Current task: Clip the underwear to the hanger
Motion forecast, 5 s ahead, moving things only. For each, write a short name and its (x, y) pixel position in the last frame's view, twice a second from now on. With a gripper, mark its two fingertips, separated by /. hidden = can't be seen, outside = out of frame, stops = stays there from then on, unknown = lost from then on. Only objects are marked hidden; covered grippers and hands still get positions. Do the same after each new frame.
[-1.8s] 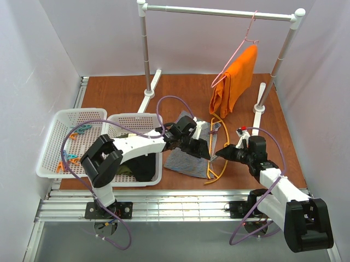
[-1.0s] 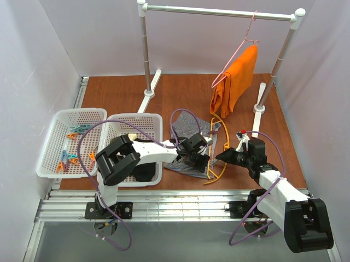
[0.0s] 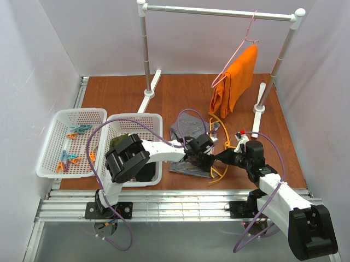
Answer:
yellow hanger: (221, 148) (222, 148) (223, 148) (223, 148) (223, 148) (223, 148) (223, 148) (224, 148) (231, 148) (206, 147) (197, 135)
grey striped underwear: (191, 145) (192, 146) (192, 146) (192, 146) (192, 146) (192, 146) (192, 146) (193, 144) (201, 133) (186, 136) (177, 134)
grey clothespin: (214, 160) (215, 162) (215, 163) (215, 163) (215, 163) (215, 163) (215, 163) (215, 163) hidden hidden (184, 143)
purple clothespin: (214, 131) (214, 131) (215, 132) hidden hidden hidden hidden (216, 132) (229, 129) (204, 128) hidden
left gripper: (212, 169)/(208, 170) (212, 166)/(208, 168) (212, 164)/(208, 165) (226, 157)/(221, 159) (235, 155)/(230, 157) (235, 160)/(230, 162) (234, 165)/(229, 166) (237, 167)/(230, 167) (240, 169)/(234, 171) (214, 164)/(208, 165) (202, 140)/(197, 142)
right gripper: (214, 157)/(216, 159) (214, 158)/(216, 160) (213, 160)/(215, 162) (237, 146)/(239, 148) (251, 137)/(254, 140) (252, 135)/(255, 138) (252, 132)/(255, 135) (250, 130)/(253, 133) (249, 129)/(252, 132) (249, 123)/(252, 127) (248, 119)/(251, 122)

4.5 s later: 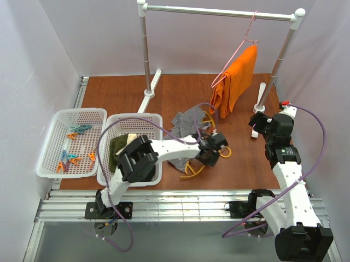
yellow hanger: (206, 147) (197, 135) (196, 122) (195, 120) (196, 119) (197, 117) (200, 118) (201, 119) (200, 117) (194, 106) (182, 82)
grey striped underwear: (186, 136) (177, 134) (177, 132) (178, 133) (178, 135) (182, 137) (185, 139) (186, 140) (185, 138) (183, 126) (179, 103)
grey clothespin: hidden (184, 143) (183, 129) (183, 127) (183, 128) (187, 129) (195, 131) (198, 132) (193, 131) (185, 120) (176, 98)
purple clothespin: (204, 128) hidden (197, 110) (196, 111) hidden (196, 104) hidden hidden hidden (191, 92) (177, 69)
pink hanger: (238, 55) (238, 55) (238, 55) (239, 56) (242, 58) (247, 58) (250, 57) stops
orange cloth: (234, 83) (234, 83) (234, 83) (236, 80) (235, 77) (233, 74) stops
left gripper: (214, 164)/(208, 165) (202, 140)/(197, 142) (198, 120)/(196, 123) (197, 117)/(195, 120) (198, 118)/(196, 120) (199, 116)/(197, 120) (203, 117)/(201, 121) (204, 119)/(203, 122) (202, 119)/(200, 123) (197, 109)/(194, 113) (186, 86)/(183, 90)
right gripper: (249, 123)/(252, 127) (248, 119)/(251, 122) (221, 113)/(226, 118) (199, 110)/(206, 119) (194, 110)/(200, 119) (193, 108)/(199, 115) (195, 108)/(200, 115) (196, 108)/(200, 115) (195, 108)/(199, 115) (195, 107)/(200, 114) (199, 107)/(203, 112)

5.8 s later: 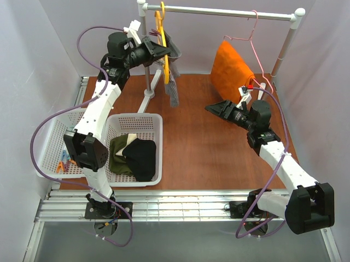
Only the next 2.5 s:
yellow hanger: (163, 44) (155, 40) (155, 41) stops
grey striped underwear: (171, 67) (162, 65) stops
grey clothespin: (160, 63) (152, 58) (152, 60) (149, 61) stops
purple clothespin: (155, 33) (148, 31) stops
left gripper: (170, 50)/(166, 53) (163, 45)/(159, 49) (163, 45)/(157, 55) (148, 48)/(141, 59) (130, 56)/(124, 64) (122, 68)/(118, 76)

